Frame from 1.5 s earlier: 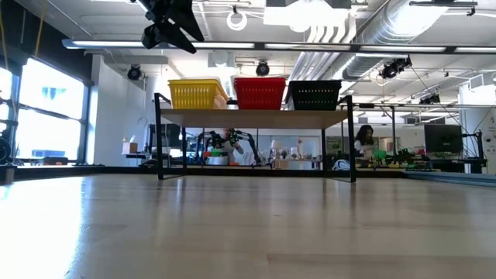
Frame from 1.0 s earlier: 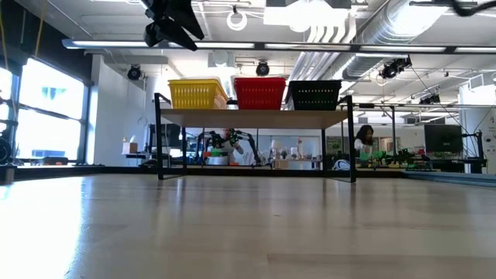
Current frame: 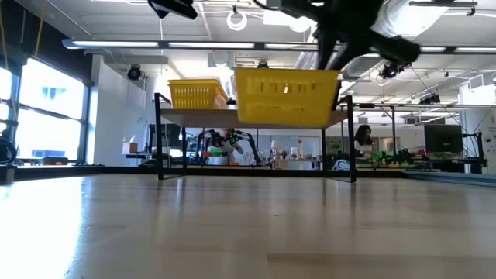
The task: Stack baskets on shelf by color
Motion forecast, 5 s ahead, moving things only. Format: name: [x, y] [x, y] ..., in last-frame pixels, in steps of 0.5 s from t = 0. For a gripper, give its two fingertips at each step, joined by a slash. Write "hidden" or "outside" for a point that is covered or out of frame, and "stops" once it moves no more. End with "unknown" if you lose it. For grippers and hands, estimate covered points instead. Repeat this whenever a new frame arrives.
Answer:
yellow plastic basket: [286, 96] [241, 88] [196, 79] [190, 72] [184, 66] [178, 63] [178, 62] [183, 50] [190, 33] [193, 31] [197, 46]
robot's left gripper: [196, 17]/[192, 6] [187, 15]/[179, 8] [173, 15]/[158, 11] [164, 27]/[146, 26] [171, 54]/[156, 59] [166, 64]/[157, 66] [159, 62]/[159, 62] [163, 54]/[163, 54] [179, 27]/[179, 27] [191, 32]/[191, 32] [192, 41]/[192, 41]
robot's right gripper: [316, 101]/[316, 101] [260, 96]/[260, 96] [239, 83]/[239, 83] [232, 78]/[232, 78] [225, 73]/[225, 73] [217, 64]/[217, 64] [213, 61]/[217, 64] [229, 44]/[240, 54] [255, 13]/[264, 22] [273, 14]/[281, 20] [278, 30]/[286, 34]

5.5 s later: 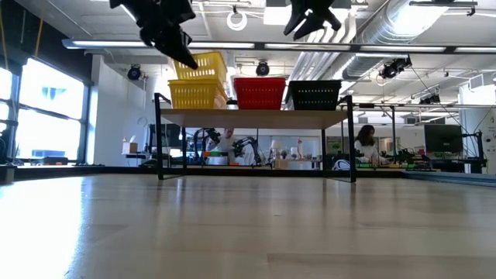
yellow plastic basket: [199, 69] [199, 82] [200, 84] [201, 85] [200, 83] [199, 88] [198, 92] stops
robot's left gripper: [197, 67]/[197, 67] [194, 81]/[194, 81] [197, 87]/[197, 87] [200, 86]/[198, 86] [203, 74]/[201, 74] [194, 77]/[192, 77] [187, 81]/[185, 81] [185, 81]/[183, 81] [182, 53]/[181, 51] [167, 12]/[165, 5] [158, 24]/[155, 17]
robot's right gripper: [284, 41]/[291, 45] [284, 42]/[291, 46] [284, 42]/[291, 47] [284, 43]/[291, 47] [284, 43]/[291, 47] [284, 43]/[291, 47] [284, 43]/[291, 47] [284, 43]/[291, 47] [283, 42]/[290, 47] [273, 31]/[280, 37] [287, 42]/[294, 47]

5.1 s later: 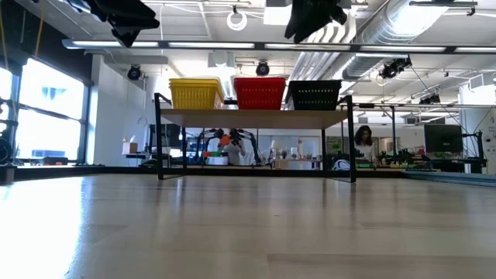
robot's left gripper: [159, 24]/[156, 17] [147, 36]/[144, 28] [135, 50]/[130, 42] [137, 71]/[134, 64] [139, 75]/[137, 68] stops
robot's right gripper: [286, 46]/[293, 50] [279, 83]/[285, 87] [303, 68]/[309, 75] [342, 57]/[345, 66] [372, 75]/[372, 85] [379, 96]/[378, 104] stops

